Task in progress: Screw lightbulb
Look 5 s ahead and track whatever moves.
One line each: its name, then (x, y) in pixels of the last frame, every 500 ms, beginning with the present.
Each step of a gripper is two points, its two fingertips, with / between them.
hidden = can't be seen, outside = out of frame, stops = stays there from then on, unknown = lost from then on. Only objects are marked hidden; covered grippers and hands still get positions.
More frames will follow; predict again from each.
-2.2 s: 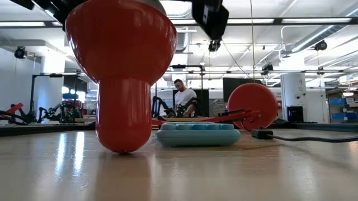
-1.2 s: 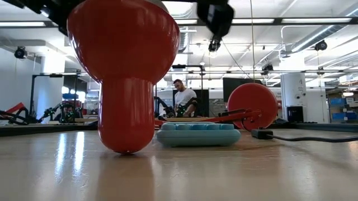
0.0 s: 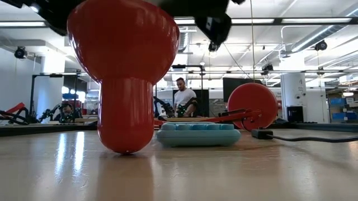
white light bulb: (127, 22) (126, 21) (126, 21) (125, 20) (124, 20) (123, 19) hidden hidden hidden hidden (133, 9)
left gripper: (92, 11)/(65, 35) (88, 18)/(69, 41) (90, 14)/(67, 39) (88, 17)/(69, 41) (90, 12)/(69, 35) (88, 17)/(71, 37) (92, 19)/(72, 44) (93, 20)/(71, 44) (94, 20)/(68, 42) (95, 20)/(66, 40) (98, 16)/(69, 37)
right gripper: (159, 7)/(218, 45) (174, 25)/(228, 43) (160, 8)/(220, 42) (167, 17)/(226, 45) (161, 8)/(224, 42) (172, 21)/(232, 43) (172, 24)/(226, 50) (169, 35)/(219, 57) (166, 48)/(212, 64) (162, 60)/(205, 71) (162, 44)/(194, 62)

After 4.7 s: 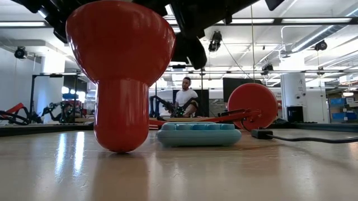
white light bulb: hidden (133, 9) (137, 2) hidden hidden hidden hidden (316, 99) (321, 106) (325, 112) (329, 116)
left gripper: (98, 20)/(67, 42) (98, 14)/(70, 34) (98, 6)/(73, 23) (94, 4)/(72, 21) (90, 3)/(70, 19) (83, 2)/(68, 16) (74, 2)/(65, 13) (68, 1)/(63, 11) outside outside outside
right gripper: (159, 55)/(200, 69) (163, 36)/(191, 58) (159, 20)/(189, 52) (170, 12)/(200, 38) (181, 5)/(212, 23) (215, 20)/(245, 41) (263, 49)/(293, 81) (291, 70)/(322, 107) (289, 79)/(324, 112) (287, 89)/(327, 116) (283, 87)/(326, 108)

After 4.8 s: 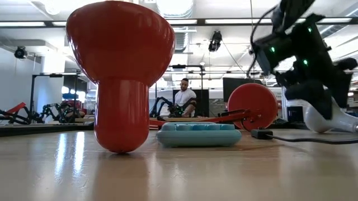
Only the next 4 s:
white light bulb: (328, 116) (331, 116) (335, 115) stops
left gripper: outside outside outside outside (99, 25)/(73, 42) (92, 48)/(70, 69) (87, 46)/(63, 65) (88, 55)/(66, 73) (92, 68)/(72, 85)
right gripper: (285, 95)/(328, 119) (279, 75)/(324, 91) (273, 56)/(319, 63) (276, 34)/(315, 44) (285, 22)/(307, 50) (282, 42)/(300, 71) (277, 66)/(301, 83) stops

